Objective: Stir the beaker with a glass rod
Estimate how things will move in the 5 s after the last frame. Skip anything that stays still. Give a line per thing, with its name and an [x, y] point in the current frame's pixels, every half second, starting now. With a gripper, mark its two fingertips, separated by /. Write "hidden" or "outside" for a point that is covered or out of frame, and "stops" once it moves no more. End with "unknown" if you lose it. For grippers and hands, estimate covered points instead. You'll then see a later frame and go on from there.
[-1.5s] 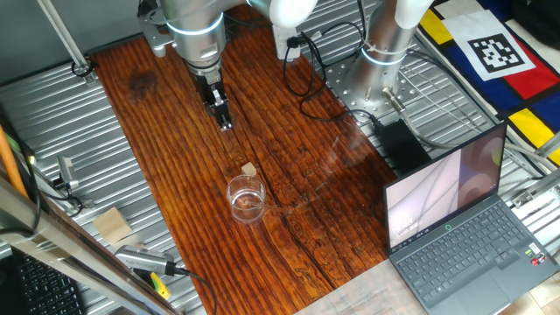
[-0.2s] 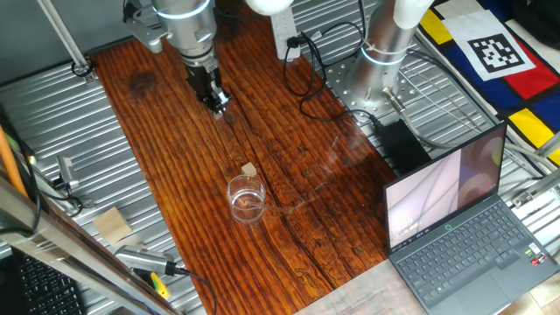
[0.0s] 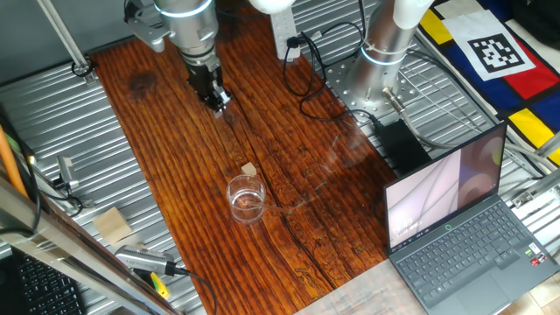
gripper: [217, 114]/[216, 113] [217, 116]/[217, 116] [220, 126]/[220, 126] [221, 129]/[221, 129] [220, 129]/[220, 129] [220, 129]/[220, 129] [220, 129]/[220, 129] [221, 129]/[221, 129] [220, 138]/[220, 138] [231, 160]/[224, 164] [240, 174]/[233, 179]

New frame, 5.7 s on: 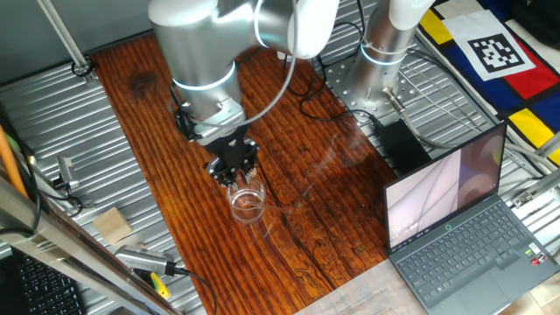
gripper: [244, 182]/[237, 187] [244, 182]/[237, 187] [244, 182]/[238, 187] [246, 183]/[239, 188] [250, 190]/[243, 196] [258, 192]/[251, 197] [263, 197]/[256, 202] [267, 202]/[261, 207] [269, 206]/[263, 211] [271, 205]/[265, 211] [274, 204]/[268, 209]

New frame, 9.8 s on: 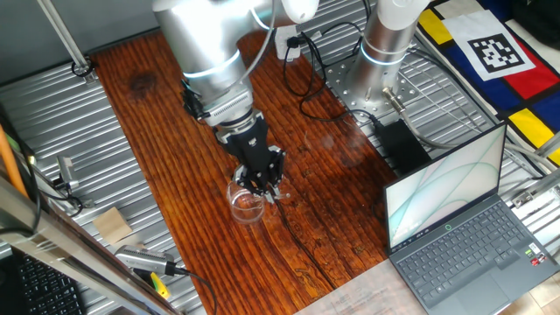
clear glass rod: [264, 199] [264, 199] [265, 199] [263, 199] [260, 200] [258, 202] [257, 203] [257, 197] stops
gripper: [275, 199]/[273, 200] [276, 197]/[274, 199] [277, 197]/[275, 198] [274, 198]/[272, 200] [271, 199]/[269, 201] [267, 202]/[265, 203] [267, 201]/[265, 203] [267, 196]/[264, 197] [262, 195]/[260, 197] [261, 198]/[259, 200] [263, 201]/[260, 203]

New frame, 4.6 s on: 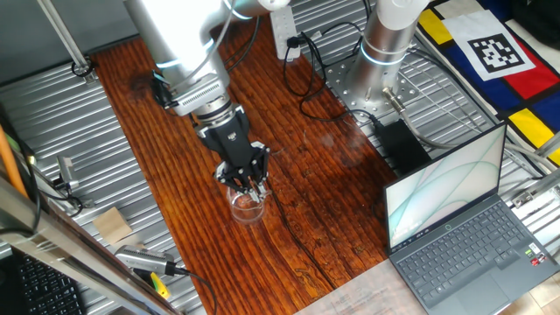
gripper: [261, 198]/[259, 200] [263, 201]/[261, 203] [269, 197]/[266, 199] [265, 195]/[263, 197] [263, 200]/[260, 201] [266, 203]/[263, 204] [270, 198]/[267, 200] [271, 192]/[269, 193] [268, 191]/[265, 193] [264, 194]/[262, 195] [266, 199]/[264, 201]

